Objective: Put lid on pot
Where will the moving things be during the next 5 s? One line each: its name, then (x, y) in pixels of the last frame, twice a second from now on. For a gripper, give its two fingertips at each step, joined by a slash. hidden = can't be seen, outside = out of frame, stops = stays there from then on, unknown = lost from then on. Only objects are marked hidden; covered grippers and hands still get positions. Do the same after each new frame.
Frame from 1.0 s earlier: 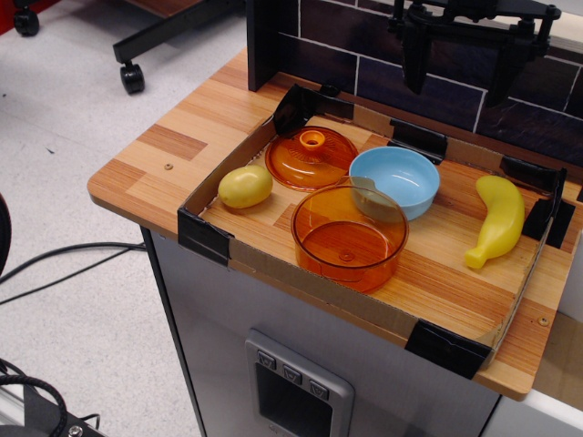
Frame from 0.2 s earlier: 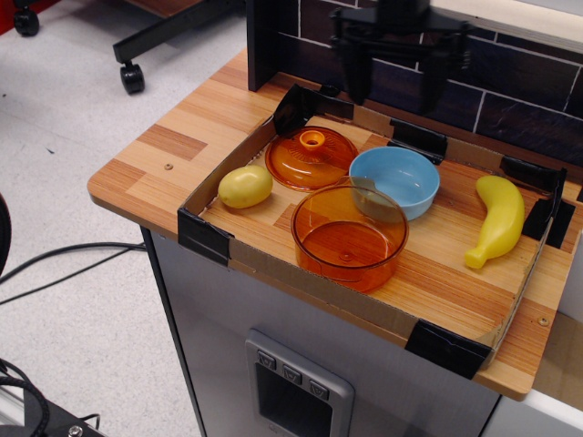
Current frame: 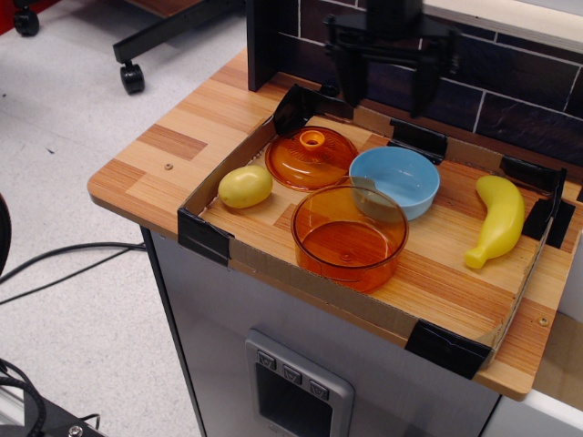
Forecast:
orange transparent lid: (312, 157) (312, 157) (312, 157) (312, 157) (312, 157) (310, 156) (314, 134) (341, 114) (354, 121) (336, 183) (344, 225)
black robot gripper: (353, 106)/(418, 117) (322, 125)/(383, 136) (292, 145)/(348, 155) (288, 145)/(342, 154) (292, 145)/(332, 151) (296, 144)/(322, 148) (298, 121)/(328, 126) (325, 97)/(359, 102) (335, 101)/(371, 107) (316, 165)/(349, 175) (323, 208)/(355, 221)

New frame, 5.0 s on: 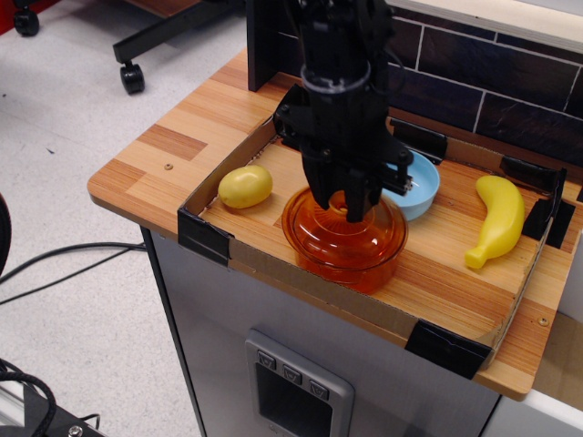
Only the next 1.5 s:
orange transparent lid: (344, 225) (351, 224) (355, 220) (355, 220)
black robot gripper: (323, 208)/(355, 221) (330, 208)/(363, 222) (329, 206)/(372, 224) (292, 134)/(361, 146)

